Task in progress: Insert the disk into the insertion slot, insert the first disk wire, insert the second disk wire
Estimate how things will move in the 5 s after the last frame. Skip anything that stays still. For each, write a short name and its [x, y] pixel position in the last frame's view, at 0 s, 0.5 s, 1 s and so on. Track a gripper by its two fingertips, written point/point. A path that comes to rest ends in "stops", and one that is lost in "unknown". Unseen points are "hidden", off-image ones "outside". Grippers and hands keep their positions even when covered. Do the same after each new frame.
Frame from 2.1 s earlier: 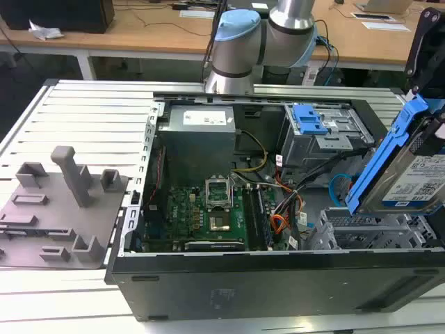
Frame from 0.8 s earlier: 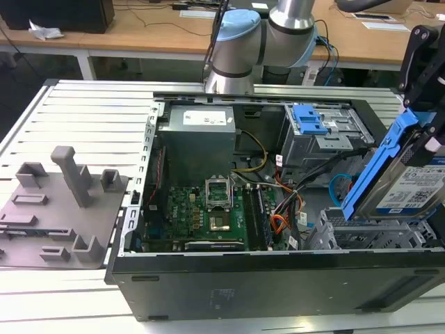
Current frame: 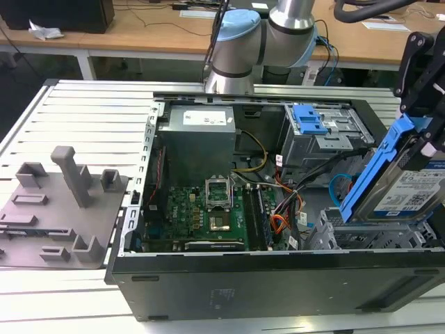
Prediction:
hard disk in blue caddy: [413, 174] [411, 175] [407, 174] [400, 175] [395, 178] [390, 186] [385, 192] [382, 196] [380, 199] [380, 199] [366, 220]
gripper: [397, 143]/[410, 161] [394, 146]/[407, 164] [388, 144]/[401, 161] [383, 145]/[394, 162] [378, 150]/[389, 167] [373, 157]/[383, 174] [368, 165]/[378, 182] [366, 168]/[375, 185] [364, 172]/[373, 189] stops

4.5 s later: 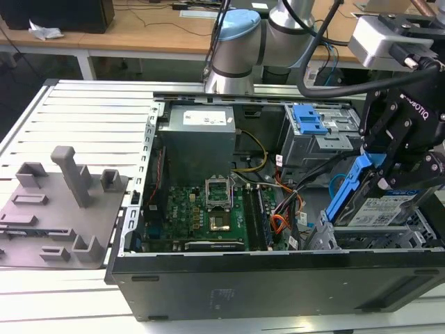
hard disk in blue caddy: [380, 199] [366, 220] [357, 232] stops
gripper: [364, 172]/[373, 189] [363, 170]/[374, 191] [367, 178]/[369, 183] [368, 180]/[368, 181] [366, 185]/[367, 185] [370, 192]/[370, 192] [378, 195]/[378, 196] [381, 196]/[381, 196] [381, 196]/[381, 196] [381, 196]/[381, 196] [378, 191]/[384, 201]

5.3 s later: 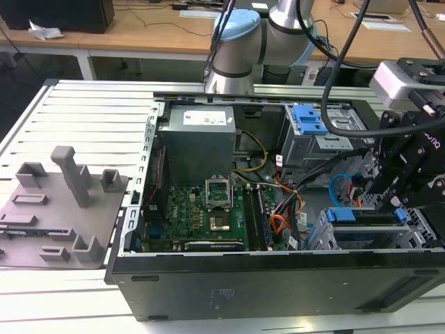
gripper: [377, 188]/[386, 204] [387, 187]/[397, 203] [384, 180]/[393, 195] [379, 173]/[388, 187] [376, 168]/[385, 182] [374, 166]/[383, 180] [370, 167]/[378, 181] [364, 172]/[372, 185] [364, 173]/[371, 186] [366, 178]/[368, 182] [366, 178]/[368, 182]

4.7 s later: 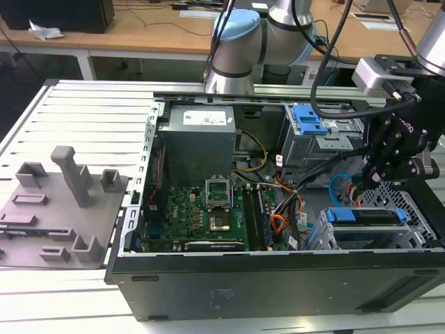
red and orange disk power wire: [354, 193] [355, 193] [356, 193] [359, 195] [362, 198] [364, 201] stops
gripper: [366, 178]/[368, 182] [368, 178]/[370, 182] [370, 181]/[372, 185] [373, 186]/[375, 190] [376, 192]/[379, 196] [379, 197]/[382, 202] [380, 200]/[383, 204] [379, 198]/[381, 202] [380, 199]/[382, 203] stops

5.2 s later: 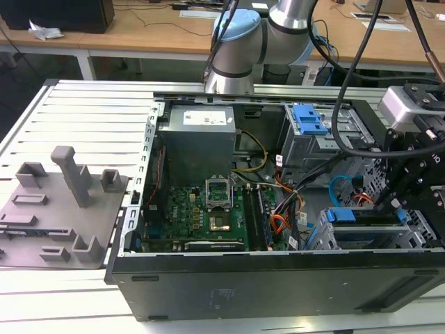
gripper: [383, 199]/[386, 204] [383, 200]/[386, 204] [382, 200]/[385, 204] [382, 201]/[384, 206] [380, 198]/[386, 210] [384, 192]/[391, 204] [394, 182]/[400, 192] [397, 186]/[397, 186] [397, 186]/[397, 186] [390, 186]/[390, 187] [383, 187]/[383, 187]

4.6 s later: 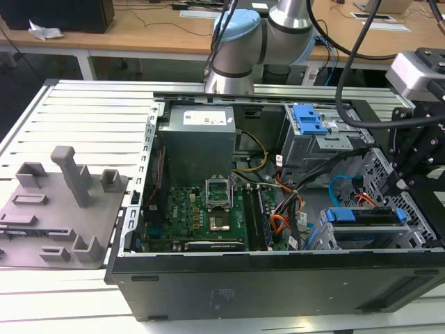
gripper: [388, 186]/[388, 187] [382, 187]/[382, 187] [382, 187]/[382, 187] [382, 187]/[382, 187] [382, 187]/[382, 187] [379, 183]/[384, 191] [375, 175]/[382, 187] [372, 172]/[380, 183] [370, 172]/[378, 183] [364, 172]/[372, 184] [362, 172]/[370, 183]

